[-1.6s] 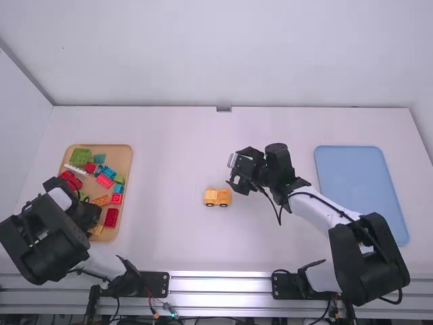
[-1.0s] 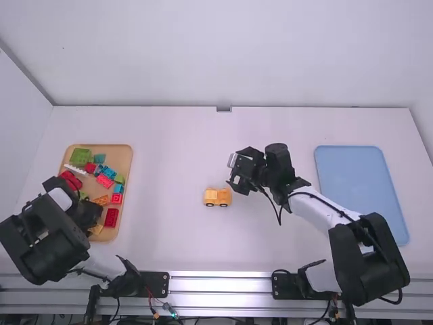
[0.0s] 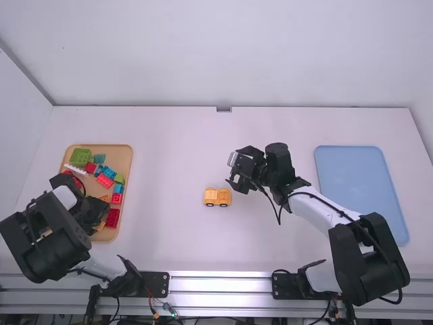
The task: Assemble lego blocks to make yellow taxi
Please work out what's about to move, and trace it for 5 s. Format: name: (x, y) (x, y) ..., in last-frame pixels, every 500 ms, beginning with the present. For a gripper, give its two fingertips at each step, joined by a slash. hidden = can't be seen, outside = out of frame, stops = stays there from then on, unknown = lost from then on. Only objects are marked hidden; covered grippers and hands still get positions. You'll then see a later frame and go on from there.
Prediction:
small yellow brick: (98, 225) (99, 223) (100, 222) (100, 221) (100, 221) hidden hidden hidden (185, 136) (194, 138) (198, 138)
robot's left gripper: (96, 230)/(107, 213) (96, 231)/(105, 215) (98, 227)/(107, 213) (99, 224)/(105, 215) (102, 226)/(108, 216) (101, 219)/(105, 213) (92, 178)/(97, 172) (166, 133)/(170, 136) (192, 139)/(193, 146) (203, 142)/(202, 148) (203, 138)/(203, 144)
robot's right gripper: (227, 179)/(236, 152) (226, 178)/(236, 152) (226, 179)/(235, 152) (226, 179)/(235, 152) (225, 179)/(235, 152) (225, 179)/(235, 152) (216, 161)/(232, 136) (214, 144)/(222, 119) (204, 148)/(201, 124) (198, 145)/(198, 125) (198, 140)/(198, 126)

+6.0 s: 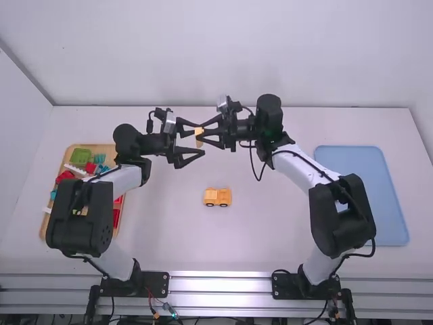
small yellow brick: (199, 137) hidden hidden (254, 198) stops
robot's left gripper: (204, 128)/(204, 152) (198, 131)/(205, 147) (194, 141)/(204, 157) (195, 139)/(202, 161) (187, 139)/(193, 162) (186, 139)/(191, 161) (188, 146)/(191, 171) (203, 160)/(202, 189) (204, 162)/(204, 191) stops
robot's right gripper: (198, 135)/(198, 129) (229, 136)/(234, 133) (243, 173)/(249, 168) (247, 200)/(250, 193) (247, 196)/(248, 189) (247, 199)/(249, 192) (245, 205)/(250, 183) (246, 206)/(250, 182) (251, 208)/(257, 183) (250, 207)/(256, 184) (251, 202)/(253, 191)

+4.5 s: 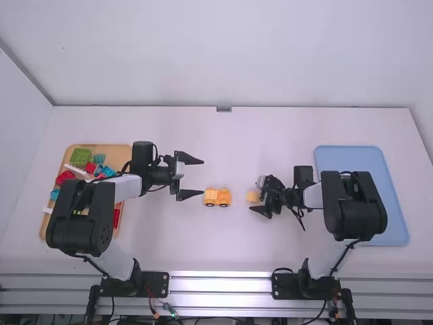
small yellow brick: (252, 196) (252, 196) (246, 191) (236, 191) (228, 192) (225, 193) stops
robot's left gripper: (204, 163)/(204, 192) (204, 164)/(204, 192) (211, 175)/(210, 203) (217, 182)/(216, 207) (221, 188)/(220, 207) (221, 191)/(220, 204) (221, 191)/(220, 204) (221, 191)/(220, 204) (221, 191)/(221, 204) (221, 191)/(221, 204) (219, 188)/(219, 201)
robot's right gripper: (250, 207)/(256, 184) (251, 202)/(253, 191) (249, 199)/(251, 193) (234, 197)/(234, 190) (228, 198)/(228, 191) (226, 197)/(226, 190) (223, 198)/(224, 192) (224, 197)/(224, 190) (223, 194)/(223, 182) (222, 193)/(222, 193) (219, 190)/(219, 190)

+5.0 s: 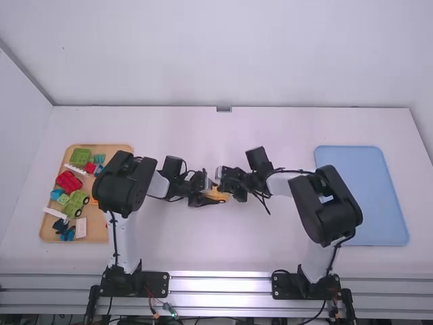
robot's left gripper: (219, 188)/(219, 201) (221, 189)/(221, 202) (220, 184)/(220, 207) (181, 167)/(192, 183) (100, 198)/(115, 174) (82, 217)/(93, 190) (91, 213)/(100, 192) (99, 209)/(107, 192) (102, 209)/(108, 194) (104, 205)/(106, 200) (102, 190)/(105, 184)
robot's right gripper: (219, 190)/(219, 190) (224, 190)/(226, 174) (235, 183)/(243, 159) (234, 181)/(242, 156) (233, 175)/(242, 150) (231, 171)/(241, 146) (225, 175)/(234, 149) (226, 174)/(236, 149) (227, 175)/(237, 150) (227, 175)/(237, 150) (223, 168)/(235, 143)

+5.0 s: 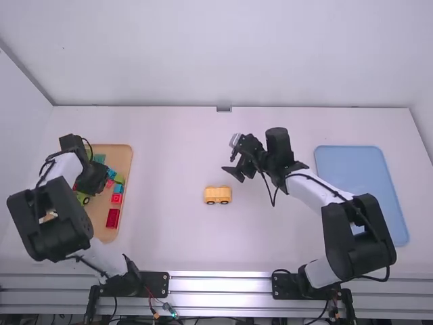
long orange-yellow brick: hidden (179, 146) (196, 148) (200, 150) (201, 149) (202, 148) (202, 147) hidden hidden hidden hidden
robot's left gripper: (102, 189)/(105, 183) (155, 150)/(160, 149) (199, 153)/(201, 157) (202, 154)/(204, 158) (203, 152)/(205, 157) (203, 153)/(205, 157) (194, 145)/(208, 161) (180, 143)/(199, 156) (181, 143)/(199, 160) (182, 144)/(199, 162) (182, 144)/(199, 163)
robot's right gripper: (222, 167)/(234, 142) (211, 149)/(222, 127) (210, 156)/(205, 138) (200, 160)/(194, 145) (199, 154)/(197, 146) (200, 152)/(198, 146) (205, 139)/(205, 133) (231, 143)/(236, 141) (248, 186)/(251, 179) (252, 198)/(253, 191) (252, 206)/(256, 182)

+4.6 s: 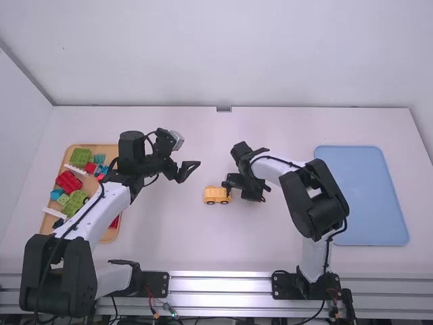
long orange-yellow brick: hidden hidden (256, 195) (256, 195) (256, 195) (256, 195) (253, 194) (235, 190) (226, 190) (223, 191) (220, 191)
robot's left gripper: (182, 144)/(199, 163) (182, 145)/(199, 165) (201, 164)/(204, 192) (208, 174)/(206, 201) (209, 174)/(206, 202) (209, 174)/(206, 202) (214, 176)/(212, 204) (216, 184)/(216, 209) (217, 187)/(217, 204) stops
robot's right gripper: (252, 199)/(254, 190) (251, 204)/(255, 180) (257, 196)/(260, 171) (252, 202)/(257, 178) (255, 200)/(256, 188) (254, 200)/(254, 192) (254, 197)/(254, 190) (234, 194)/(234, 187) (225, 195)/(225, 188) (223, 192)/(223, 185) (219, 193)/(219, 186)

